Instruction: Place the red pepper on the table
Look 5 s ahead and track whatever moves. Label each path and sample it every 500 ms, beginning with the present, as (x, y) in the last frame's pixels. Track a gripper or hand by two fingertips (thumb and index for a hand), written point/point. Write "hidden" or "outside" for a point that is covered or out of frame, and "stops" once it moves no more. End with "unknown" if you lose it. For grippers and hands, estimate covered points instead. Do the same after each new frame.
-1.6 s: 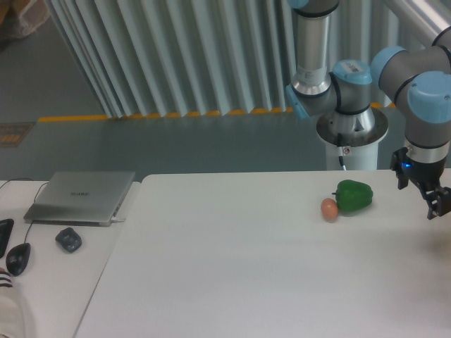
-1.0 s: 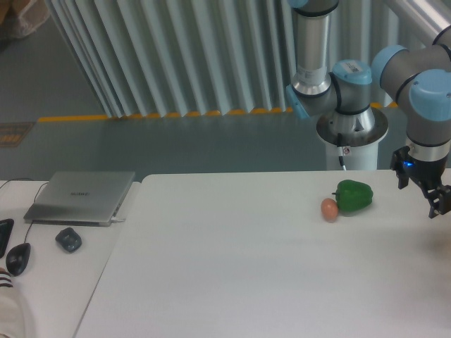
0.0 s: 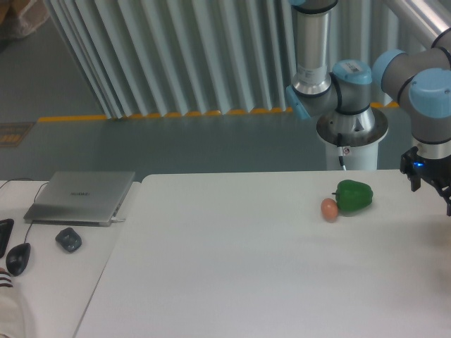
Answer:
person's hand: outside outside outside outside outside (1, 247)/(11, 238) (4, 246)/(19, 241) stops
gripper: outside/(418, 189) outside outside outside outside outside outside outside outside outside outside

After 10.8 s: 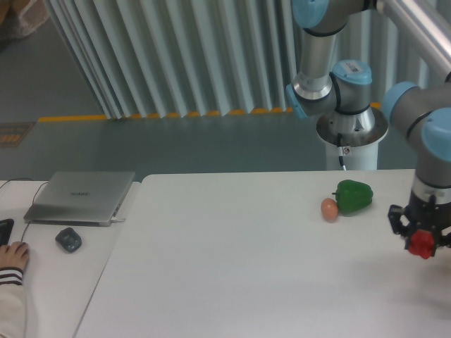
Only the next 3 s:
red bell pepper: (421, 242) (395, 260) (375, 266) (366, 270) (360, 274) stops
gripper: (434, 248)/(413, 242) (404, 270)/(384, 265) (386, 276)/(367, 271) (366, 274)/(346, 269) (376, 273)/(337, 264) (381, 271)/(343, 258) (395, 241)/(367, 216)

